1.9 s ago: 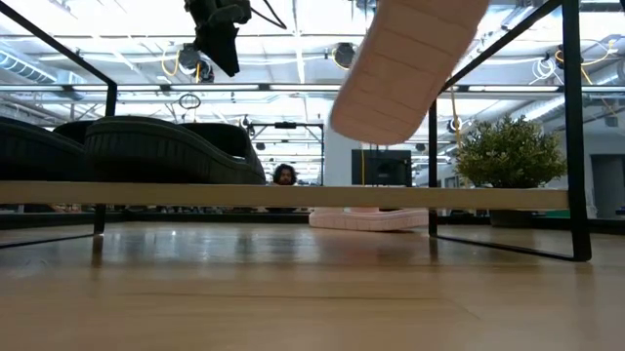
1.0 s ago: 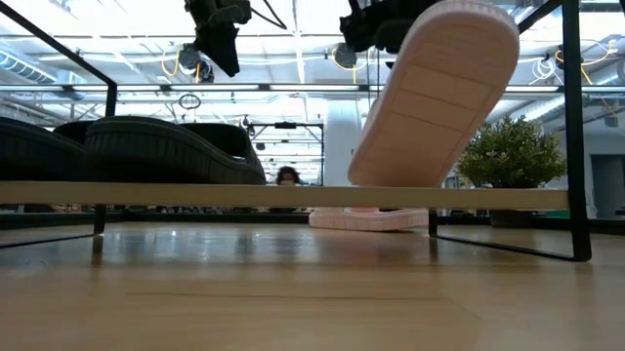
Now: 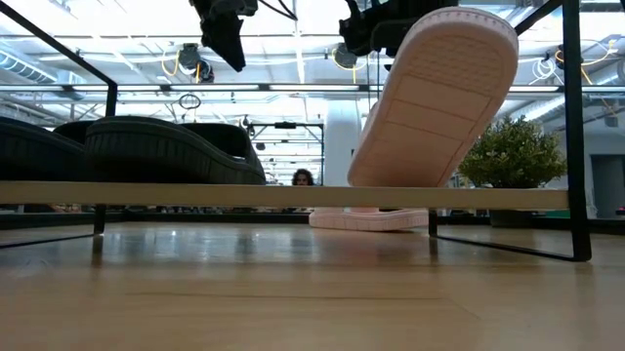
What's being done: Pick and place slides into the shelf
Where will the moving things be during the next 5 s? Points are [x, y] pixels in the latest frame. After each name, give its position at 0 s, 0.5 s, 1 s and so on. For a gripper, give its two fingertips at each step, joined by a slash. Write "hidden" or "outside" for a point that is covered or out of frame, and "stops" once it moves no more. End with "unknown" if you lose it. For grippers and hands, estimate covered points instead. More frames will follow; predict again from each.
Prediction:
pink slide sandal: [435, 105] [440, 100] [440, 107] [441, 113] [445, 144] [454, 150] [465, 151] [477, 151] [479, 149] [482, 146] [486, 152]
wooden shelf with black metal frame: [273, 171] [273, 171] [273, 171] [274, 171] [276, 171] [284, 172] [293, 172] [302, 172] [307, 172] [312, 172] [315, 172]
black slide sandal: [173, 153] [173, 153] [173, 153] [176, 153] [194, 156] [205, 156] [214, 157] [223, 157] [230, 157] [237, 158] [239, 158]
black slide sandal: [35, 150] [35, 150] [35, 150] [39, 150] [57, 152] [70, 153] [81, 153] [93, 154] [102, 155] [110, 155] [113, 155]
robot's right gripper: [416, 131]/[416, 131] [418, 127]/[418, 127] [416, 127]/[416, 127] [418, 137]/[418, 137] [421, 146]/[421, 146] [438, 145]/[438, 145] [441, 147]/[441, 147] [434, 148]/[434, 148] [439, 148]/[439, 148] [451, 145]/[451, 145] [455, 146]/[454, 145]

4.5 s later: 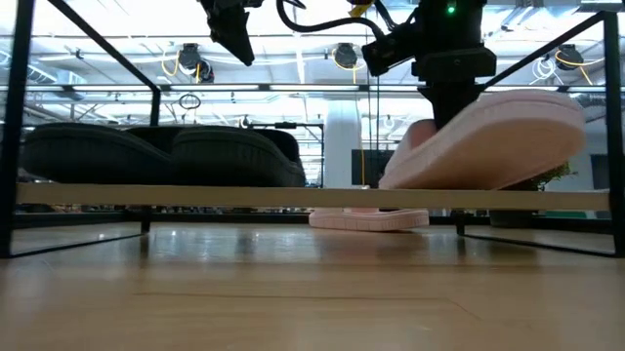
pink slide sandal: [482, 146] [486, 152] [489, 158] [489, 161] stops
robot's right gripper: [451, 145]/[451, 145] [455, 146]/[454, 145] [459, 148]/[455, 144] [467, 146]/[462, 143] [471, 139]/[469, 138] [453, 79]/[458, 96] [395, 79]/[405, 98] [374, 101]/[379, 117] [393, 126]/[394, 139] [392, 124]/[389, 141] [421, 127]/[412, 149]

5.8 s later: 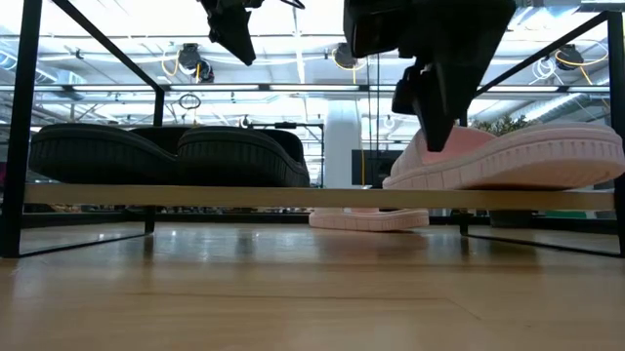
pink slide sandal: [501, 161] [502, 161] [511, 163] [518, 163] stops
wooden shelf with black metal frame: [317, 172] [317, 172] [323, 172] [329, 172] stops
black slide sandal: [242, 158] [242, 158] [249, 158] [256, 158] stops
black slide sandal: [117, 155] [117, 155] [124, 155] [131, 155] stops
robot's left gripper: [251, 65]/[254, 61] [253, 63]/[256, 59] [255, 60]/[257, 57] [255, 60]/[258, 56] [255, 60]/[258, 57] [255, 60]/[257, 57] [254, 60]/[257, 57] [260, 56]/[266, 51] [304, 58]/[311, 51] [320, 118]/[327, 106] [328, 167]/[338, 156]
robot's right gripper: [450, 100]/[435, 133] [449, 103]/[434, 137] [464, 126]/[450, 157] [483, 126]/[467, 155] [484, 121]/[468, 148] [393, 59]/[390, 90] [359, 61]/[363, 65] [383, 108]/[380, 107] [385, 122]/[380, 119] [392, 79]/[391, 77] [394, 53]/[394, 53]

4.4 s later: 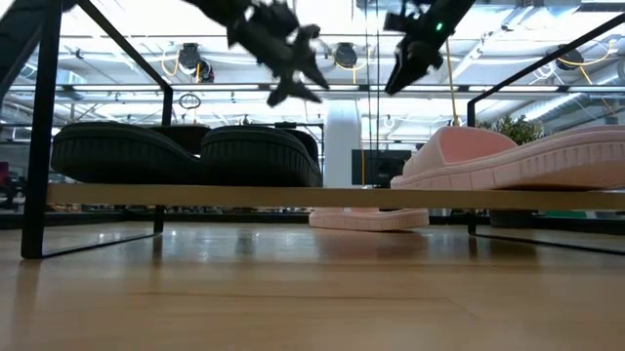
robot's left gripper: [322, 101]/[328, 90] [328, 164]/[337, 152] [328, 182]/[338, 171] [325, 194]/[336, 184] [326, 201]/[337, 191] [324, 201]/[335, 191] [325, 203]/[336, 193] [325, 204]/[336, 194] [327, 201]/[338, 191] [327, 202]/[338, 192] [329, 198]/[340, 186]
robot's right gripper: [389, 91]/[388, 88] [395, 55]/[396, 54] [390, 48]/[389, 48] [386, 41]/[385, 42] [384, 36]/[383, 38] [384, 36]/[383, 38] [382, 33]/[381, 35] stops

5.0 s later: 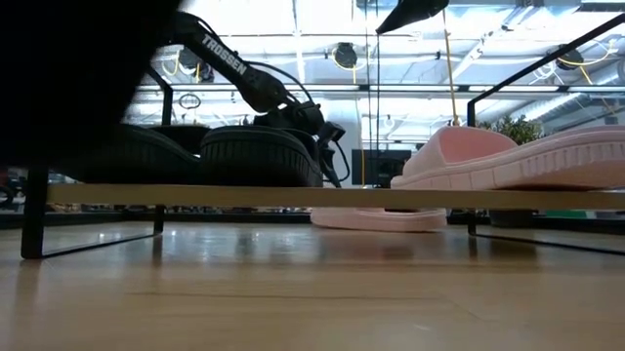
robot's left gripper: [329, 198]/[340, 186] [338, 192]/[346, 183] [339, 193]/[347, 184] [348, 181]/[355, 170] [330, 73]/[334, 62] outside outside [338, 66]/[336, 55] [359, 122]/[360, 110] [353, 148]/[356, 136] [348, 168]/[354, 156]
robot's right gripper: [379, 30]/[378, 31] [379, 29]/[378, 30] [379, 30]/[378, 31] [380, 32]/[379, 32] [385, 40]/[385, 39] [382, 37]/[383, 36] [381, 35]/[383, 36] [383, 38]/[385, 38] [387, 43]/[389, 43] stops

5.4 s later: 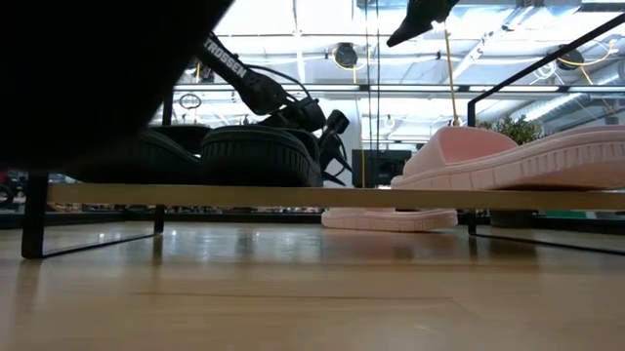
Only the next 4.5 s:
robot's left gripper: [345, 181]/[352, 171] [345, 190]/[354, 180] [345, 195]/[354, 186] [340, 198]/[347, 193] [342, 196]/[349, 190] [342, 192]/[349, 186] [346, 194]/[353, 187] [362, 181]/[368, 175] [350, 117]/[352, 110] outside

